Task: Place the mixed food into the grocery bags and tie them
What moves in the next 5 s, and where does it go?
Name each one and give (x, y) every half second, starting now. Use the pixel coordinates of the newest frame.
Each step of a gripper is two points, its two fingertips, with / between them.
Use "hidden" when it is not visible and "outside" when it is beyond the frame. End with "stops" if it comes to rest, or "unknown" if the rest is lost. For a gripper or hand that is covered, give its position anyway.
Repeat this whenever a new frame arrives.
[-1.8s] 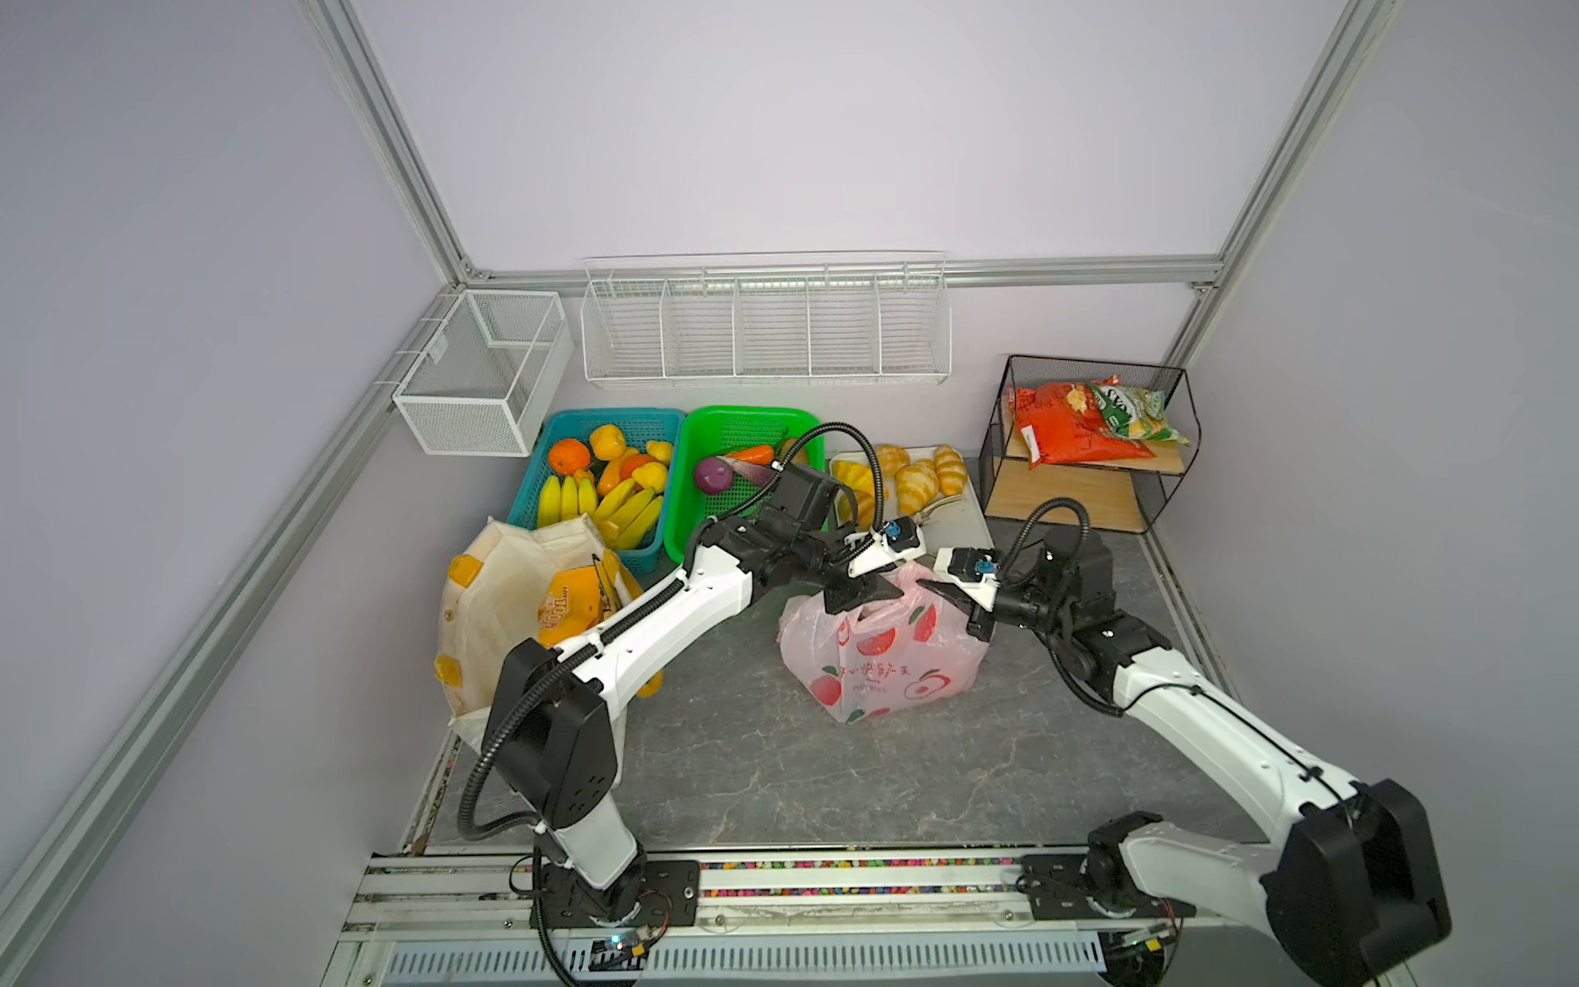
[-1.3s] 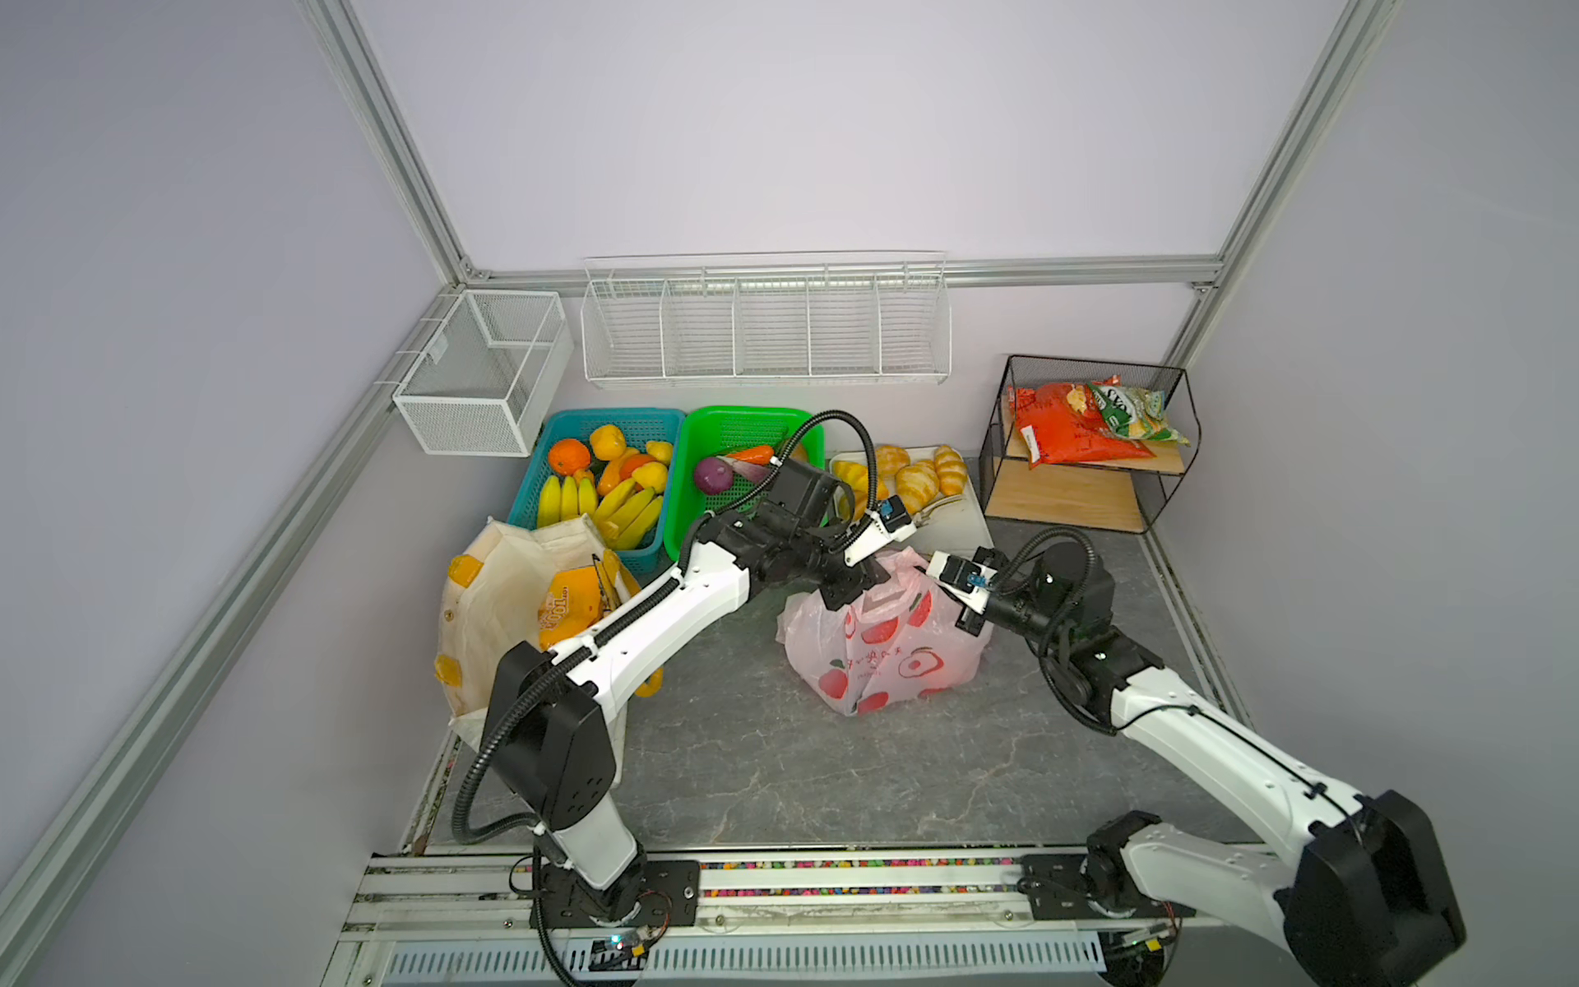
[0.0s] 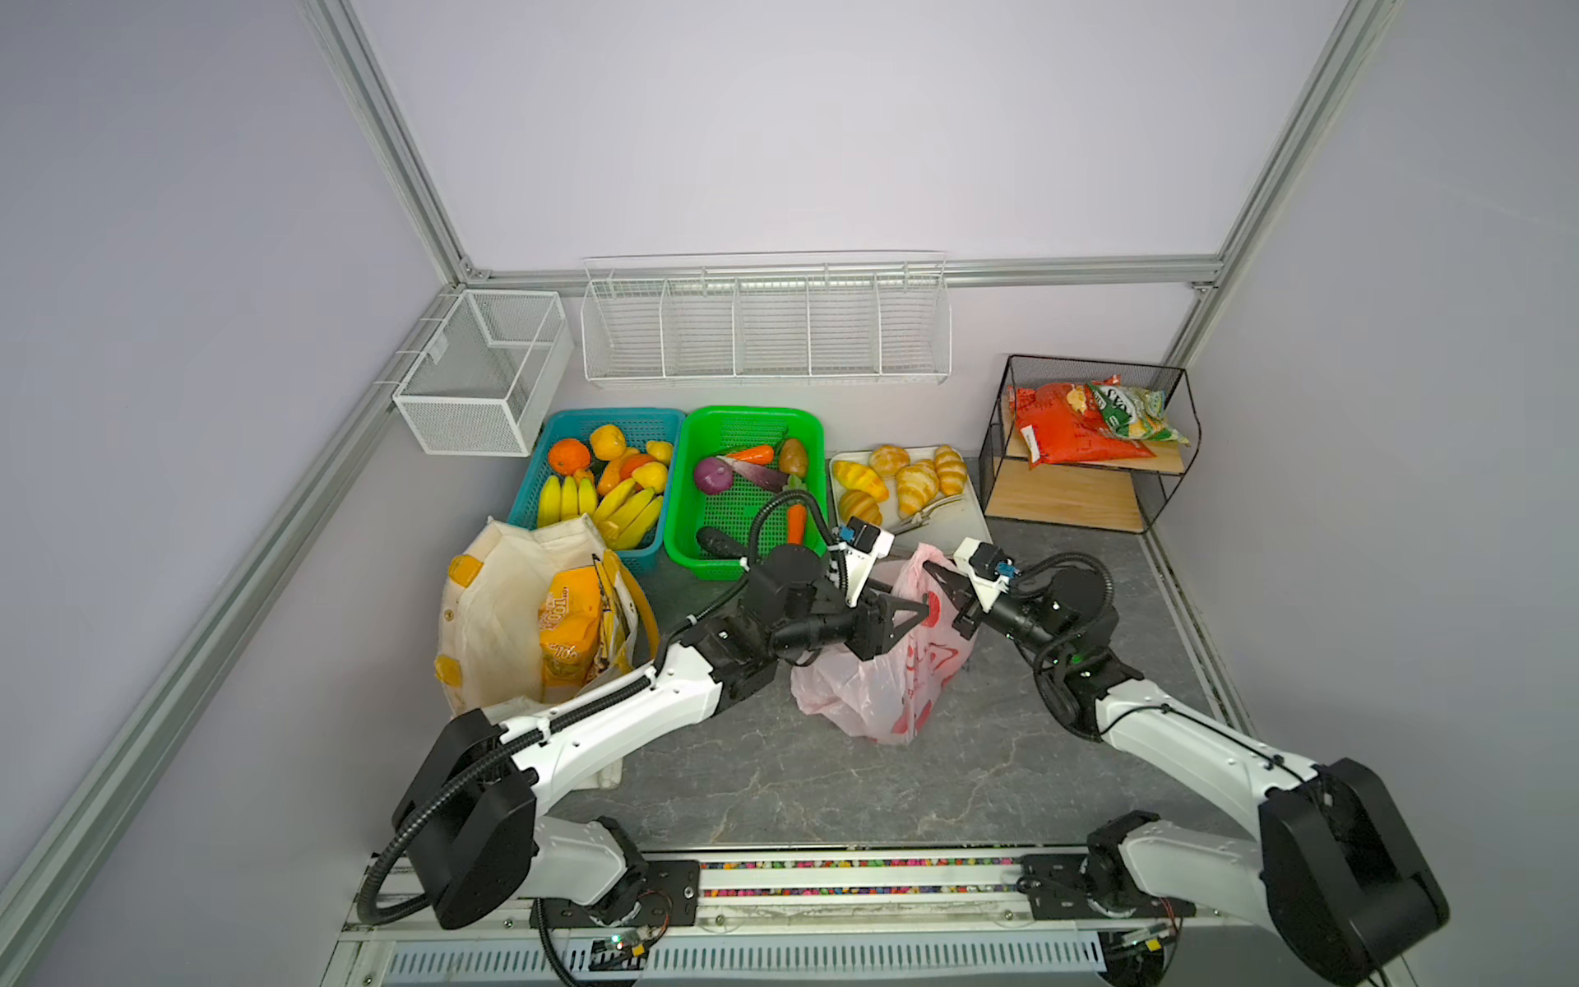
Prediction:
robot's left gripper: (905, 596)/(926, 610) (836, 553)/(861, 579) (890, 572)/(901, 601) (911, 574)/(922, 610) (911, 567)/(923, 595) (905, 572)/(911, 584) (908, 572)/(917, 596) (913, 576)/(920, 595) (913, 577)/(915, 583) stops

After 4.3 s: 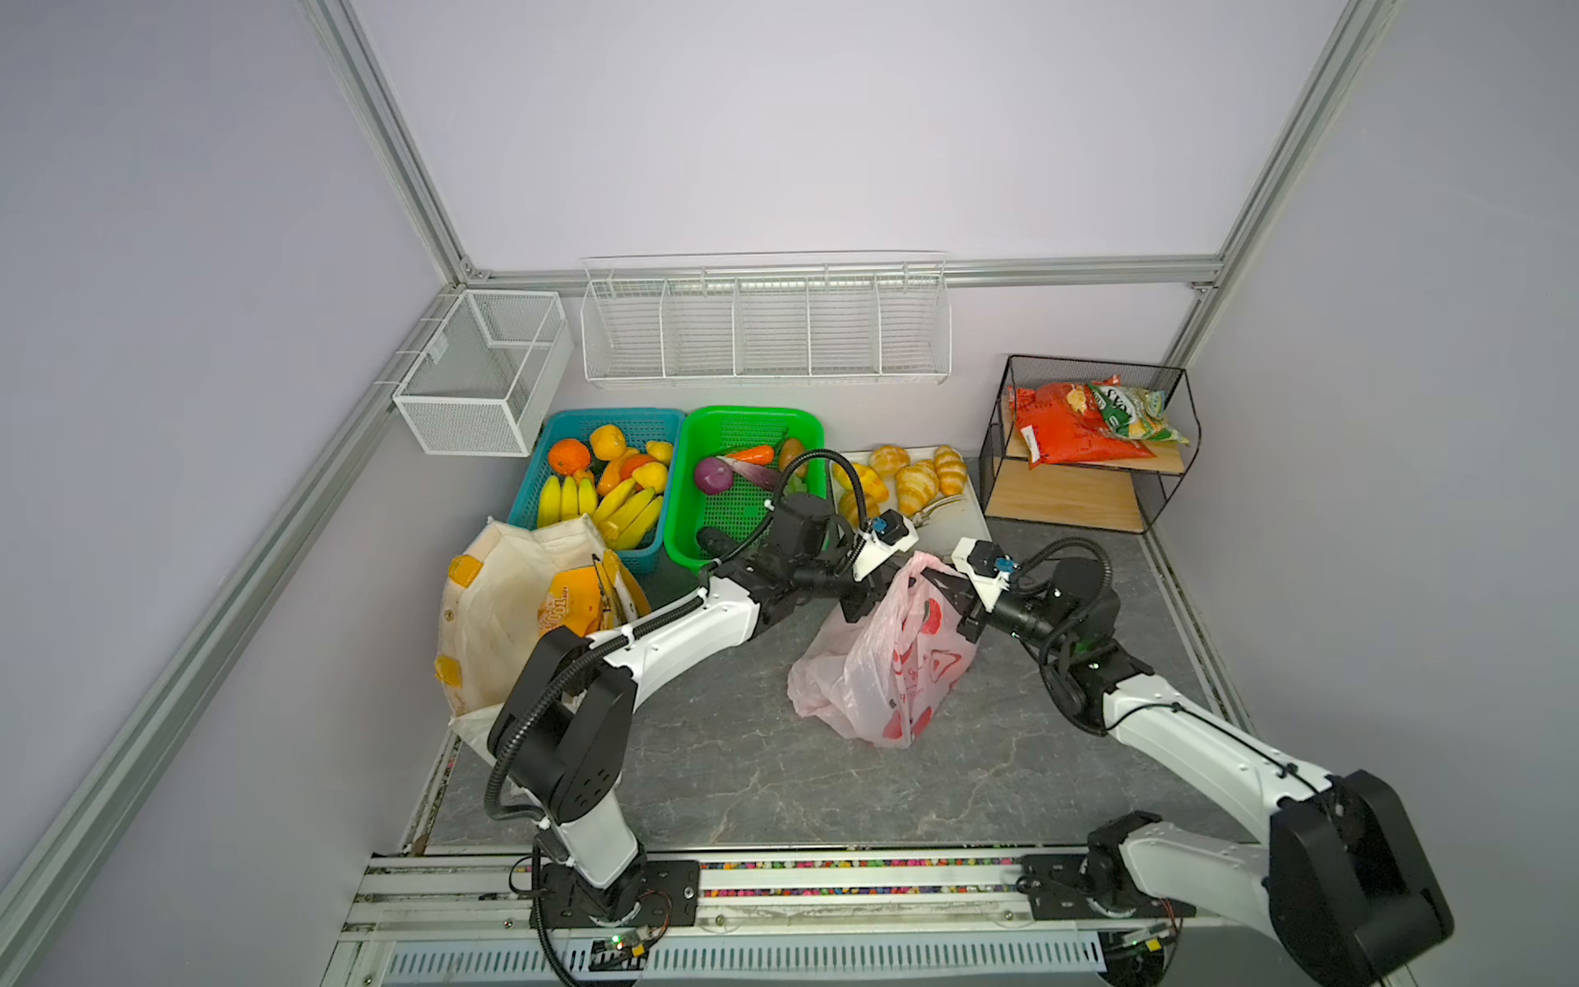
robot's left gripper: (912, 579)/(912, 581) (906, 581)/(907, 583) (900, 571)/(901, 573) (901, 570)/(902, 572) (901, 569)/(902, 572) (900, 571)/(901, 573) (883, 561)/(884, 563) (837, 549)/(839, 551) (786, 561)/(788, 563) (766, 584)/(768, 585) (755, 571)/(758, 572)
robot's right gripper: (919, 568)/(921, 566) (917, 571)/(922, 562) (925, 583)/(955, 549) (961, 608)/(987, 588) (938, 599)/(958, 585) (944, 584)/(949, 580) (970, 609)/(972, 608) (982, 635)/(984, 635) stops

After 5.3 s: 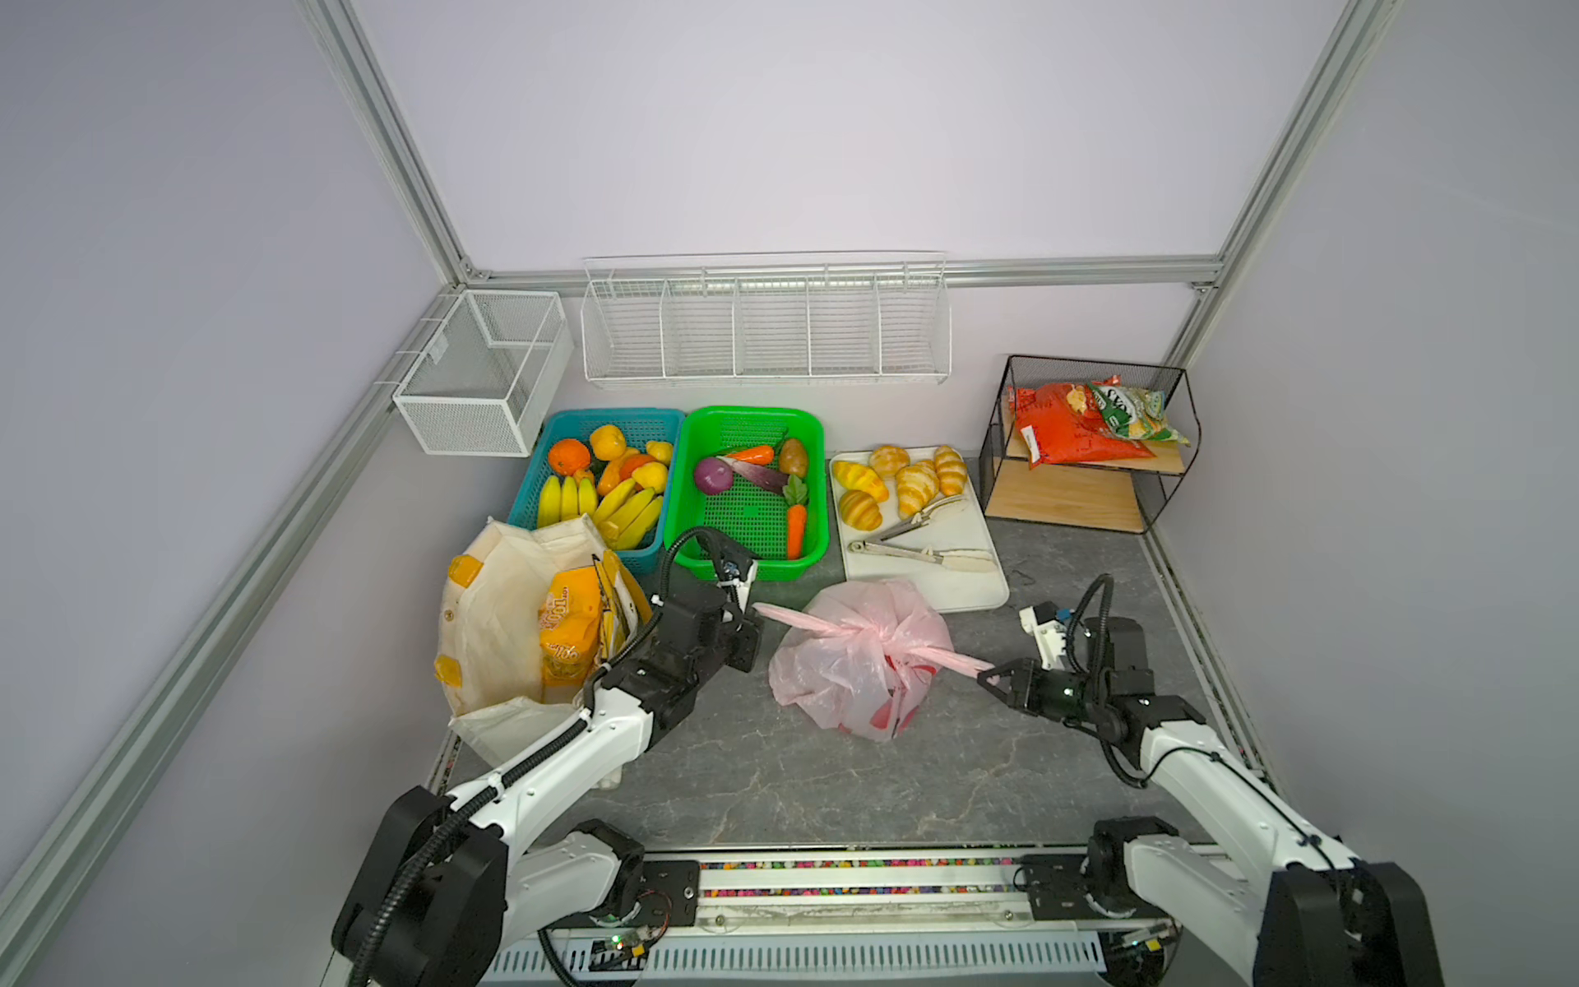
pink plastic bag: (861, 656) (861, 654) (861, 654) (861, 654) (860, 659) (859, 662) (814, 610) (669, 559) (515, 597) stops
robot's left gripper: (747, 609)/(749, 609) (708, 575)/(747, 582) (687, 539)/(739, 539) (837, 572)/(895, 606) (852, 607)/(900, 653) (865, 635)/(877, 647) (854, 590)/(856, 592) (613, 473)/(617, 473) (514, 564)/(517, 563) (529, 558)/(533, 558) (537, 555)/(540, 555)
robot's right gripper: (979, 678)/(980, 679) (969, 635)/(1001, 636) (971, 576)/(1018, 569) (1007, 572)/(1062, 570) (1001, 586)/(1053, 585) (993, 590)/(1043, 588) (1003, 585)/(1055, 583) (907, 613)/(953, 592) (729, 657)/(764, 629) (645, 640)/(675, 632) (618, 626)/(641, 623)

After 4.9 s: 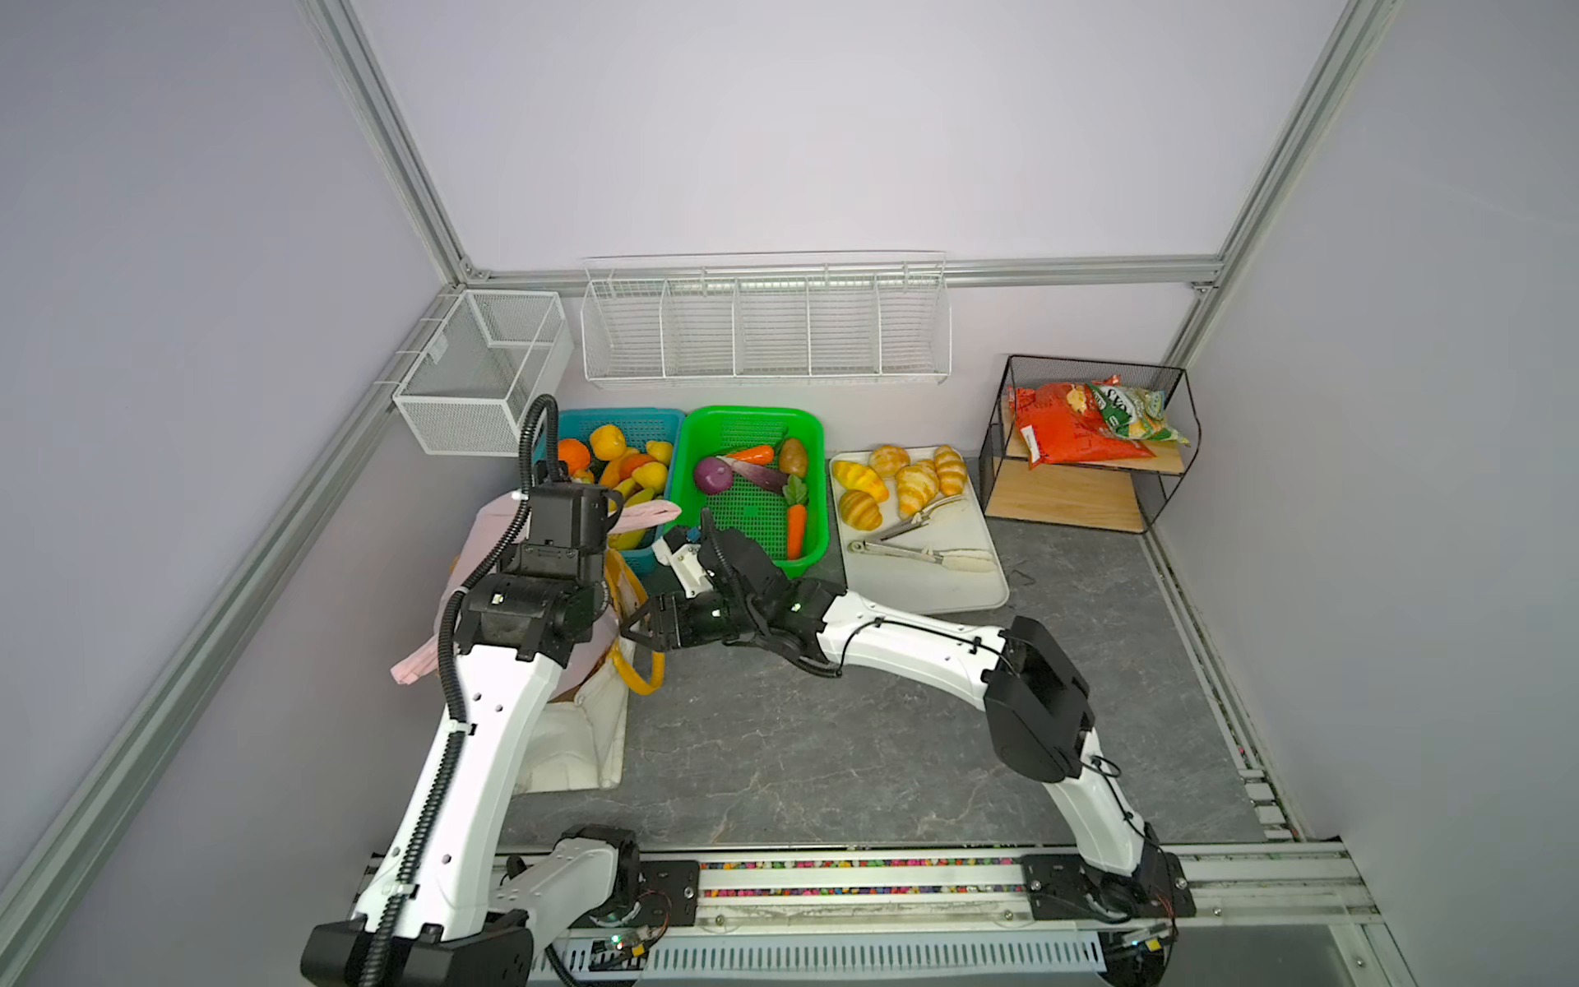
pink plastic bag: (525, 595) (528, 592) (610, 603) (711, 597) (748, 608) (766, 614) (767, 612) (767, 618) (769, 617) stops
cream tote bag with yellow handles: (548, 659) (555, 659) (622, 669) (719, 668) (745, 664) (756, 664) (762, 664) (764, 664) (768, 663) stops
robot's left gripper: (535, 555)/(539, 555) (547, 554)/(550, 554) (609, 556)/(612, 556) (722, 551)/(724, 551) (753, 604)/(755, 606) (781, 607)/(804, 618) (769, 539)/(806, 552) (794, 574)/(822, 584) (747, 552)/(794, 565) (733, 639)/(770, 646) (754, 645)/(791, 652)
robot's right gripper: (621, 629)/(647, 625) (631, 627)/(636, 626) (708, 640)/(710, 639) (816, 641)/(818, 640) (830, 638)/(831, 637) (843, 633)/(845, 633) (846, 636)/(848, 635) (849, 634)/(851, 633) stops

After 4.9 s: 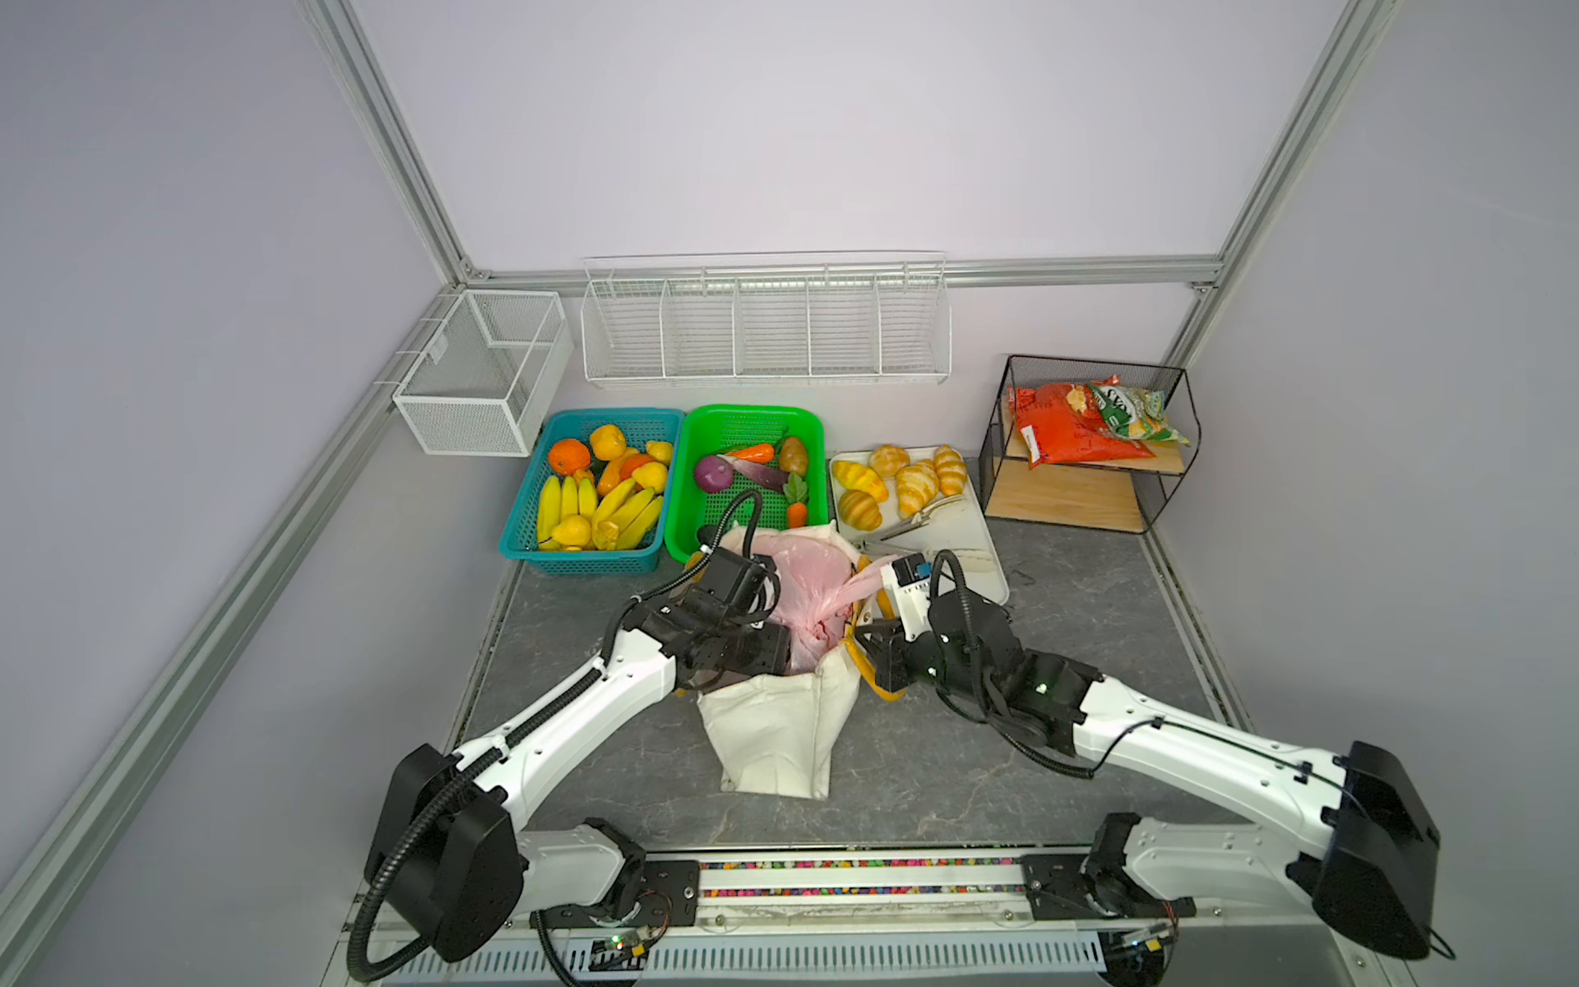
robot's left gripper: (755, 647)/(790, 654) (784, 575)/(821, 585) (824, 571)/(854, 582) (790, 584)/(820, 593) (779, 568)/(821, 579) (650, 562)/(704, 557) (558, 594)/(626, 565) (542, 623)/(604, 591) (577, 601)/(636, 582) (588, 595)/(648, 581) (588, 592)/(648, 579)
robot's right gripper: (857, 631)/(859, 630) (861, 631)/(864, 631) (866, 633)/(868, 632) (867, 632)/(869, 631) (869, 632)/(877, 628) (895, 609)/(940, 591) (1001, 557)/(1066, 554) (1052, 585)/(1111, 594) (1041, 588)/(1097, 594) stops

